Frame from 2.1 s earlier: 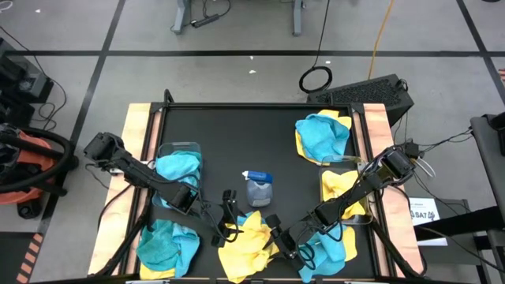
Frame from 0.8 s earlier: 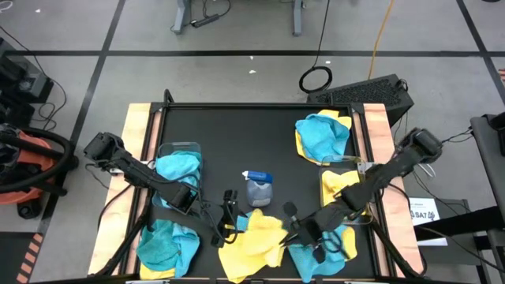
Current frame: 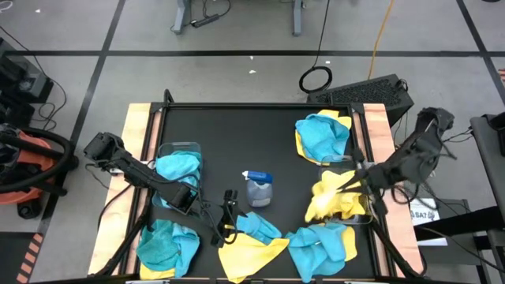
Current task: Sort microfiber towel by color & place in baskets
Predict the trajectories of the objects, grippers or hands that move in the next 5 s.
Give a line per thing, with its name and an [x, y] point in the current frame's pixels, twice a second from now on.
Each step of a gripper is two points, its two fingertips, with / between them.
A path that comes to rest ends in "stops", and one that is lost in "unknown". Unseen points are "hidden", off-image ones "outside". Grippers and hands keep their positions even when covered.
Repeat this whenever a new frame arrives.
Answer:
yellow microfiber towel: [331, 200] [341, 192] [342, 192] [342, 195] stops
robot's right gripper: [337, 191]/[337, 191] [360, 178]/[360, 178] [357, 182]/[357, 182] [348, 198]/[348, 198] [340, 205]/[340, 205] [338, 206]/[338, 204] [338, 210]/[338, 201] [341, 208]/[341, 196] [337, 203]/[337, 190] [332, 210]/[329, 197] [328, 216]/[325, 202]

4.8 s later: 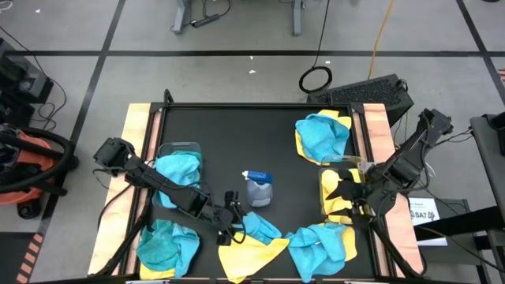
yellow microfiber towel: [248, 256] [248, 256] [248, 256] [248, 256] [249, 255] [249, 250] [250, 243] [251, 238] [251, 237] [253, 236] [261, 234]
robot's left gripper: [246, 216]/[244, 230] [244, 228]/[240, 242] [242, 238]/[237, 251] [241, 244]/[239, 248] [241, 252]/[241, 253] [242, 250]/[242, 250] [248, 237]/[248, 238] [253, 231]/[253, 232] [254, 230]/[254, 231] [254, 229]/[254, 230] [254, 224]/[251, 234]
robot's right gripper: [329, 214]/[326, 201] [327, 217]/[324, 203] [326, 219]/[322, 205] [326, 219]/[322, 205] [325, 219]/[322, 205] [322, 224]/[318, 210] [308, 237]/[303, 222] [282, 245]/[277, 224] [263, 242]/[260, 222] [259, 234]/[258, 227] [263, 229]/[263, 229]

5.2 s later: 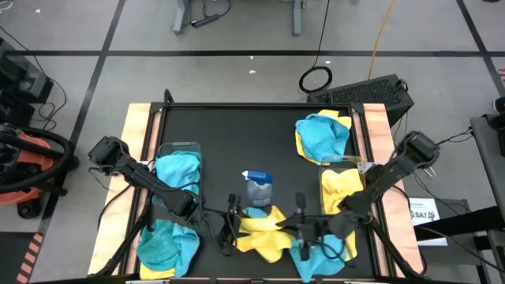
yellow microfiber towel: [264, 234] [292, 213] [321, 198] [330, 206] [326, 223] [305, 210] [312, 202] [334, 192] [343, 196] [343, 199] [342, 201]
robot's right gripper: [273, 227]/[273, 227] [317, 202]/[317, 202] [344, 186]/[344, 186] [360, 194]/[360, 194] [345, 208]/[345, 208] [315, 205]/[315, 205] [320, 188]/[320, 188] [352, 174]/[352, 174] [360, 179]/[360, 179] [352, 188]/[352, 188] [347, 198]/[347, 198]

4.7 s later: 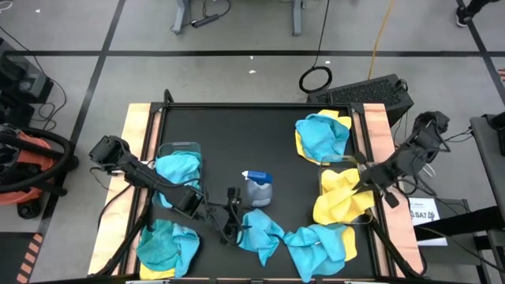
robot's left gripper: [253, 211]/[251, 227] [257, 215]/[255, 231] [257, 215]/[255, 231] [257, 215]/[254, 230] [257, 214]/[254, 230] [257, 214]/[254, 230] [256, 214]/[253, 230] [255, 216]/[251, 231] [251, 223]/[248, 237] stops
robot's right gripper: [350, 195]/[350, 195] [346, 201]/[346, 201] [338, 209]/[338, 209] [333, 212]/[333, 212] [332, 214]/[330, 212] [332, 214]/[328, 209] [340, 203]/[337, 197] [339, 199]/[336, 191] [337, 203]/[334, 195] [335, 202]/[330, 189] [335, 203]/[330, 188]

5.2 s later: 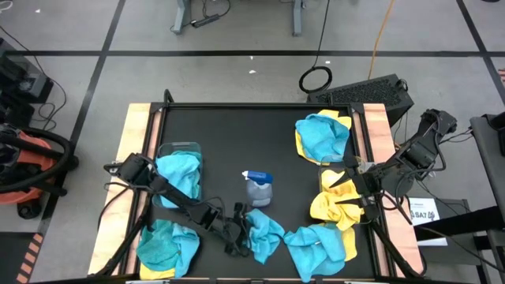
blue microfiber towel: [262, 235] [258, 235] [224, 207] [190, 179] [182, 180] stops
robot's left gripper: [252, 227]/[250, 236] [249, 232]/[249, 233] [219, 205]/[218, 206] [182, 176]/[182, 176] [171, 169]/[171, 170] [183, 179]/[183, 180] [186, 179]/[185, 182] [187, 168]/[187, 178] [184, 165]/[185, 177] [208, 195]/[206, 208] [226, 218]/[222, 231]
robot's right gripper: [335, 203]/[330, 188] [335, 203]/[329, 189] [335, 203]/[330, 189] [335, 203]/[330, 188] [334, 201]/[329, 187] [333, 202]/[329, 188] [331, 206]/[326, 191] [331, 207]/[326, 192] [331, 207]/[326, 192] [332, 208]/[327, 194] [333, 227]/[325, 213]

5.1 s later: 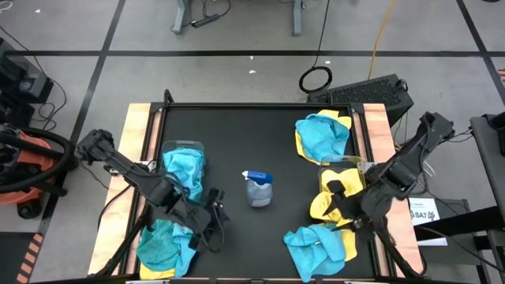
yellow microfiber towel: [336, 204] [336, 204] [336, 204] [336, 201] [337, 197] [339, 193] stops
robot's left gripper: [229, 221]/[224, 234] [236, 228]/[231, 240] [237, 229]/[232, 242] [238, 230]/[233, 242] [239, 230]/[233, 242] [239, 230]/[234, 243] [240, 231]/[234, 243] stops
robot's right gripper: [331, 231]/[323, 217] [327, 231]/[321, 217] [323, 224]/[319, 213] [322, 217]/[319, 209] [320, 210]/[320, 210] [333, 193]/[333, 192] [343, 195]/[343, 195] [343, 199]/[343, 199] [345, 201]/[345, 197] [335, 206]/[335, 195] [320, 229]/[316, 215]

